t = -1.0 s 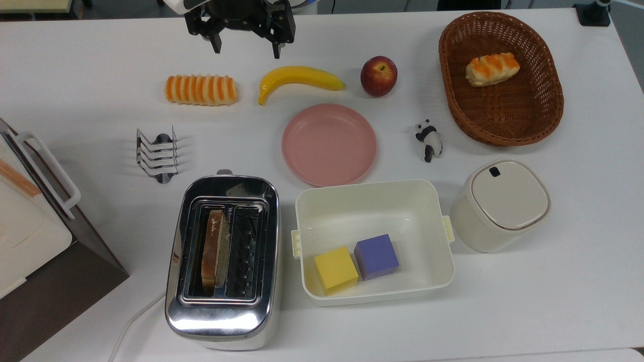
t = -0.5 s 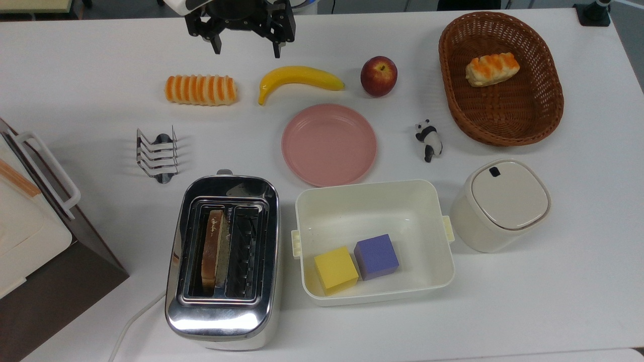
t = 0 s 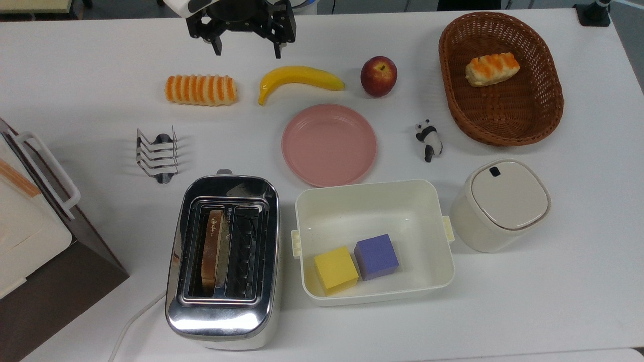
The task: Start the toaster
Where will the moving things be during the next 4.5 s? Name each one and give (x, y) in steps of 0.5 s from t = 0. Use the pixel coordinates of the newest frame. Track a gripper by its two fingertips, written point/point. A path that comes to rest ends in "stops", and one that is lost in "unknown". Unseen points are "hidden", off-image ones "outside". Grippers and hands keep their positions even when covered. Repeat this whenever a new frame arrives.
gripper: (222, 51)/(277, 54) (213, 68)/(269, 70) (180, 161)/(238, 168) (181, 198)/(222, 205) (224, 159)/(224, 159) (225, 155)/(225, 155) (227, 170)/(228, 169) (230, 177)/(231, 177) (232, 179)/(232, 179) (216, 133)/(218, 133)

